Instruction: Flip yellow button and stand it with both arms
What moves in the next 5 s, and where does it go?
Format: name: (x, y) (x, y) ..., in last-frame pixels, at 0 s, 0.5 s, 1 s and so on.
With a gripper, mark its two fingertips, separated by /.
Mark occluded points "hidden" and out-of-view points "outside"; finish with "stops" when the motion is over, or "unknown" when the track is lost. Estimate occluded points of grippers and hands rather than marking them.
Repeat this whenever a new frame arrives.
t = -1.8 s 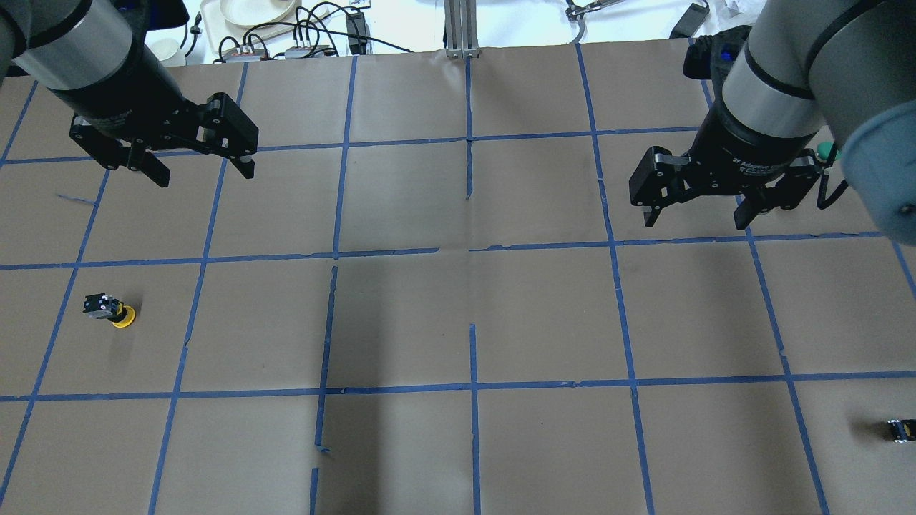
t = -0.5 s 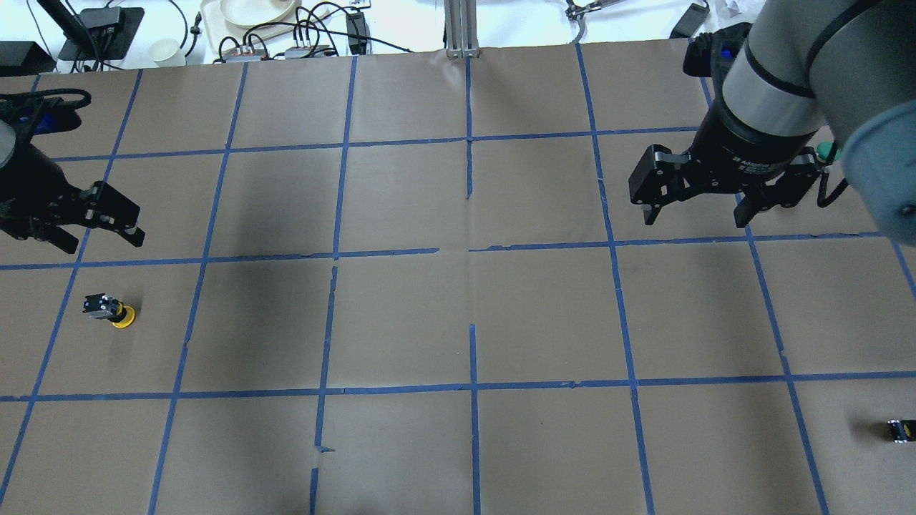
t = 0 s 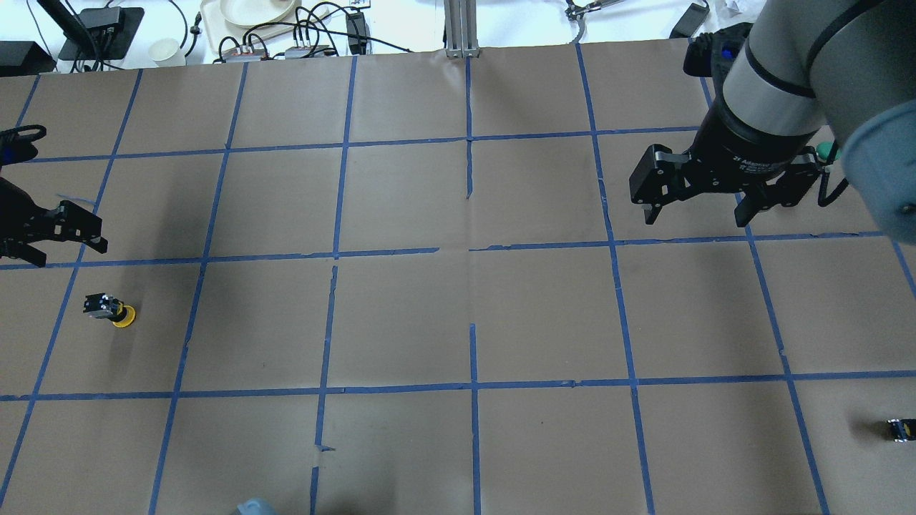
yellow push button: (109, 310) (109, 310) (109, 310) (109, 310) (121, 309) (202, 303) (282, 296) (366, 285) (469, 245) (499, 214) (502, 203)
robot's left gripper: (43, 260)/(100, 247) (60, 292)/(112, 279) (74, 302)/(125, 290) (73, 310)/(121, 301) (87, 304)/(109, 300) (106, 282)/(128, 279) (222, 289)/(239, 283) (338, 289)/(352, 281) (443, 252)/(456, 242) (478, 221)/(487, 206) (481, 215)/(489, 198)
robot's right gripper: (653, 219)/(737, 221) (654, 221)/(738, 223) (654, 224)/(739, 226) (653, 224)/(737, 227) (653, 223)/(737, 225) (653, 223)/(738, 226) (651, 223)/(736, 226) (647, 223)/(731, 228) (601, 175)/(666, 222) (571, 112)/(609, 193) (547, 106)/(576, 203)

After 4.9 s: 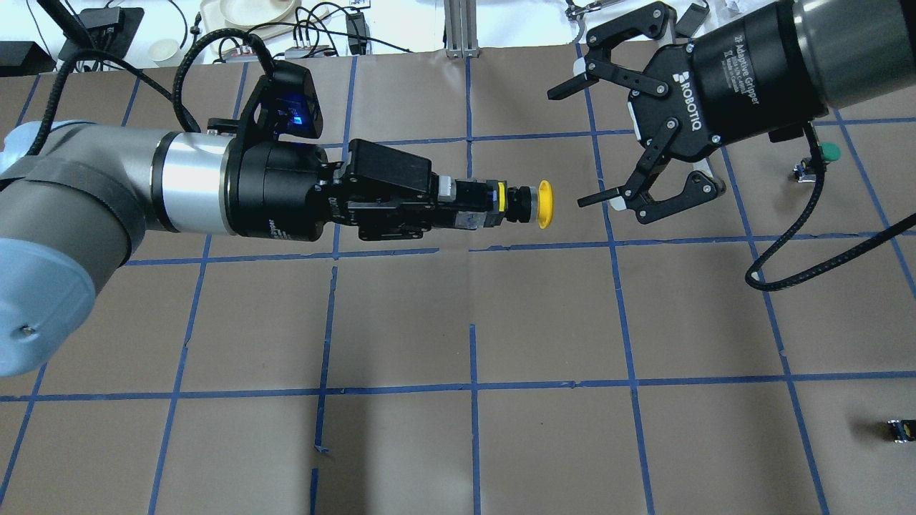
yellow push button: (502, 203) (504, 199) (505, 196) (507, 193) (507, 193) (507, 195) (513, 197) (548, 200) (635, 210) (721, 220) (773, 228)
robot's left gripper: (481, 216)/(489, 199) (482, 214)/(490, 196) (484, 206)/(491, 187) (485, 207)/(492, 188) (485, 207)/(492, 189) (485, 208)/(492, 189) (467, 219)/(481, 178) (456, 223)/(472, 184) (373, 236)/(400, 211) (264, 204)/(310, 202) (183, 163)/(249, 155)
robot's right gripper: (550, 104)/(579, 201) (530, 146)/(558, 241) (524, 160)/(553, 257) (517, 155)/(544, 255) (514, 167)/(537, 252) (511, 186)/(525, 237) (512, 188)/(524, 232) (551, 190)/(566, 229) (651, 193)/(676, 218) (736, 197)/(764, 197) (793, 205)/(814, 194)

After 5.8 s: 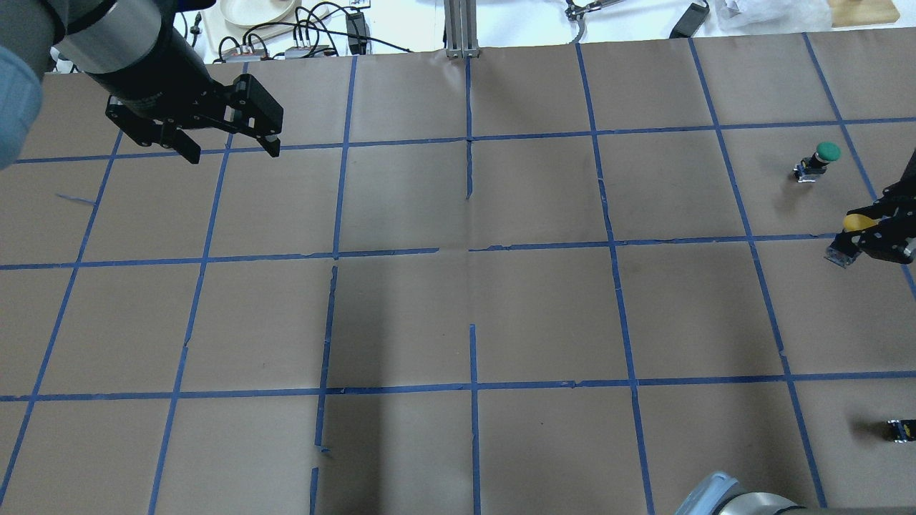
yellow push button: (849, 240) (855, 260) (852, 264) stops
robot's left gripper: (200, 159)/(273, 152) (193, 180)/(267, 172) (178, 213)/(256, 206) (164, 217)/(244, 212) (156, 212)/(238, 207) (160, 197)/(240, 191) (169, 186)/(247, 180) (183, 190)/(259, 184) (194, 190)/(270, 187) (190, 187)/(267, 185) (186, 186)/(263, 184)
robot's right gripper: (852, 238)/(861, 217) (859, 259)/(863, 236) (857, 265)/(859, 242) (865, 276)/(872, 226) (879, 267)/(899, 220) (866, 244)/(913, 212) (819, 209)/(890, 213) (750, 186)/(831, 202) (650, 215)/(736, 228) (634, 224)/(719, 235) (680, 201)/(765, 220)

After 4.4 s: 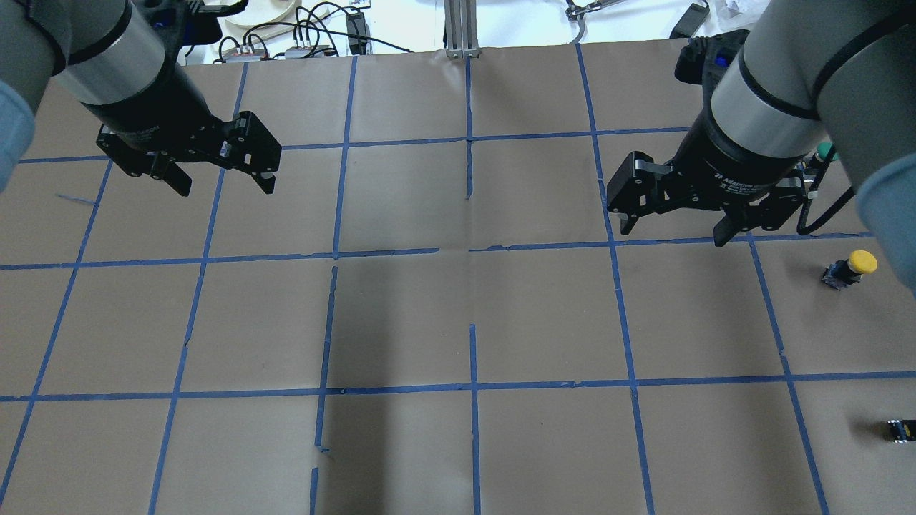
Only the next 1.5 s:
robot's right gripper: (629, 228)/(715, 238) (675, 203)/(760, 221) (682, 201)/(767, 220) (662, 212)/(747, 222)

